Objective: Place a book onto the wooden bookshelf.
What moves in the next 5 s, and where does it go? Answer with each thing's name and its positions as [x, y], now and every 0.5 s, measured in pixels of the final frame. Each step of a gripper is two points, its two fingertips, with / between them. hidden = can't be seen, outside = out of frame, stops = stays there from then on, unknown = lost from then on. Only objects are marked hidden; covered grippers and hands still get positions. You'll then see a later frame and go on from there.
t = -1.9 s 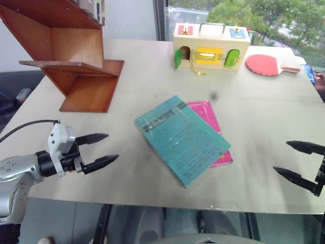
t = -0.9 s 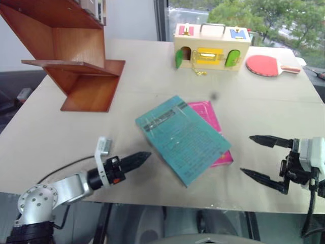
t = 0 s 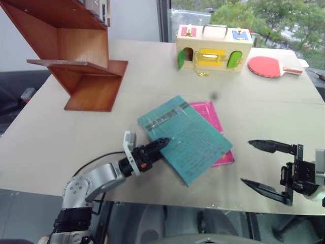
teal book: [184, 139] [179, 136] [186, 82] [150, 39] [94, 44] [88, 63] [125, 77] [144, 102] [159, 129] [165, 140] [167, 141]
left gripper: [171, 139]/[166, 151] [165, 139]/[161, 147] [167, 100]/[159, 99] [127, 50]/[122, 45] [79, 47]/[78, 40] [71, 68]/[69, 58] [87, 87]/[80, 76] [111, 96]/[105, 79] [136, 103]/[132, 80] [142, 114]/[135, 93] [139, 126]/[131, 117]
right gripper: [240, 178]/[248, 142] [243, 180]/[251, 143] [237, 150]/[249, 115] [225, 130]/[238, 98] [213, 120]/[226, 90] [209, 117]/[223, 86] [211, 119]/[224, 88] [214, 122]/[227, 92] [216, 126]/[232, 97] [215, 129]/[231, 100] [212, 138]/[227, 109]

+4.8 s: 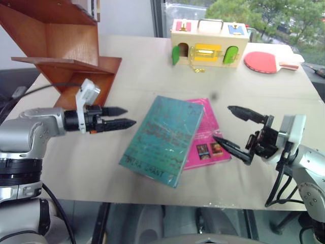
teal book: [165, 140] [170, 143] [176, 146] [180, 147] [184, 146] [182, 97] [168, 30] [119, 29] [119, 45] [106, 48] [71, 53]
wooden bookshelf: [69, 50] [69, 50] [69, 50] [69, 50] [69, 50] [69, 50] [69, 50] [58, 54] [58, 53] stops
left gripper: [137, 122]/[128, 111] [143, 133]/[136, 127] [149, 144]/[144, 143] [156, 143]/[152, 146] [166, 137]/[160, 140] [161, 99]/[156, 102] [141, 36]/[137, 33] [93, 29]/[92, 23] [93, 44]/[92, 38] [80, 49]/[78, 42] [51, 54]/[49, 48]
right gripper: [212, 136]/[227, 107] [212, 142]/[227, 112] [213, 147]/[227, 117] [219, 157]/[233, 125] [232, 173]/[245, 140] [233, 169]/[246, 135] [224, 147]/[237, 115] [213, 131]/[226, 99] [212, 131]/[223, 100] [211, 131]/[222, 100] [210, 132]/[221, 102]

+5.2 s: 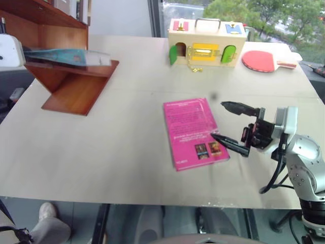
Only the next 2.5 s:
left gripper: [41, 58]/[38, 51] [68, 49]/[64, 44] [96, 39]/[90, 37] [96, 47]/[91, 46] [94, 65]/[90, 65] [118, 93]/[115, 93]
right gripper: [210, 134]/[221, 103] [214, 132]/[223, 101] [217, 129]/[226, 98] [220, 130]/[229, 98] [219, 126]/[230, 94] [217, 117]/[230, 85]

